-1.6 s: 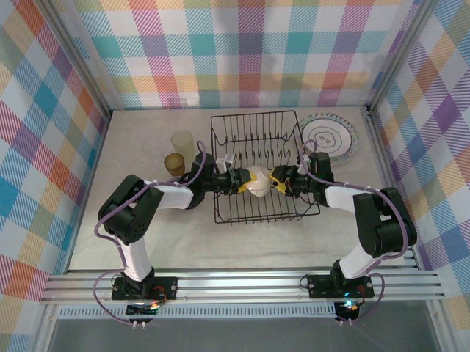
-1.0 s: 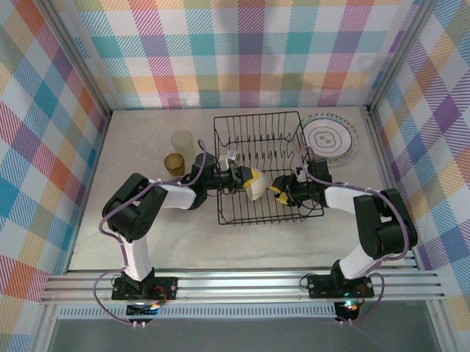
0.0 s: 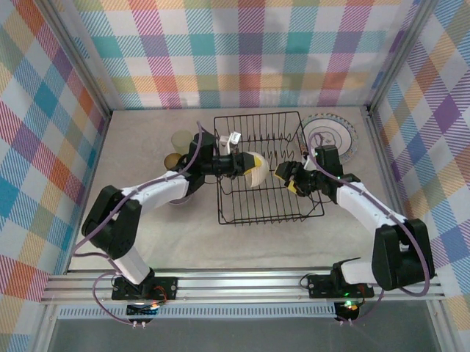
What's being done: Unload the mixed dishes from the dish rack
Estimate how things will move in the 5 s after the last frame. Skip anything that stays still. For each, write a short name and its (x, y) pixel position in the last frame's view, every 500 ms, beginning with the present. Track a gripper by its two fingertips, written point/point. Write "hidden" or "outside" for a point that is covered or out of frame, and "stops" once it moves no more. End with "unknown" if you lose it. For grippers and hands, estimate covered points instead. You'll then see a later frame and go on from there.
white bowl: (256, 169) (229, 176) (202, 182) (175, 188) (175, 187) (176, 186) (176, 186) (178, 187) (180, 185) stops
robot's left gripper: (261, 164)/(261, 164) (229, 165)/(230, 165) (193, 181)/(194, 181) (189, 188)/(191, 189) (191, 196)/(192, 197) (190, 198)/(191, 199) (187, 197)/(188, 198) (192, 197)/(193, 198) (197, 193)/(198, 193) (192, 187)/(200, 193) (185, 176)/(205, 192)
robot's right gripper: (275, 173)/(285, 183) (278, 167)/(293, 177) (279, 175)/(292, 180) (278, 181)/(290, 186) (278, 183)/(288, 189) (278, 183)/(288, 189) (278, 184)/(288, 190) (278, 185)/(288, 190) (278, 184)/(289, 190) (278, 184)/(289, 190) (286, 179)/(304, 185)

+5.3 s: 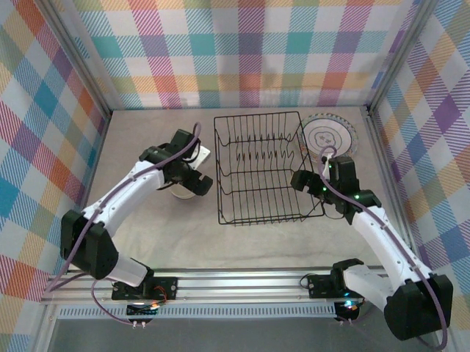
black wire dish rack: (266, 169) (264, 168) (262, 168) (258, 168) (254, 167) stops
robot's left gripper: (182, 171)/(204, 185) (177, 176)/(202, 187) (176, 181)/(201, 190) (179, 177)/(204, 185) (161, 174)/(189, 176) (137, 190)/(166, 184) (132, 192)/(158, 184) (131, 183)/(157, 176) (136, 180)/(161, 173) stops
robot's right gripper: (296, 178)/(318, 186) (295, 168)/(319, 174) (285, 161)/(308, 166) (274, 161)/(296, 166) (301, 145)/(325, 153) (319, 166)/(344, 174) (324, 172)/(349, 180) (322, 172)/(346, 179) (320, 169)/(344, 174) (319, 166)/(344, 170) (315, 169)/(339, 171)

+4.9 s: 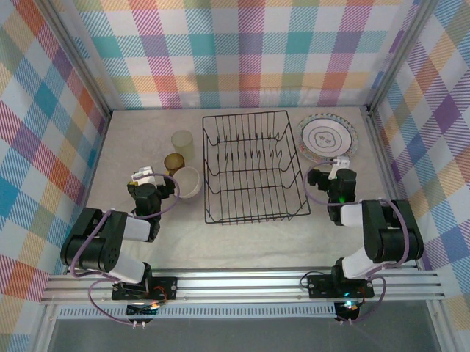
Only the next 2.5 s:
robot's left gripper: (139, 179)/(164, 173) (141, 178)/(166, 173) (142, 175)/(167, 170) (147, 172)/(172, 169) stops

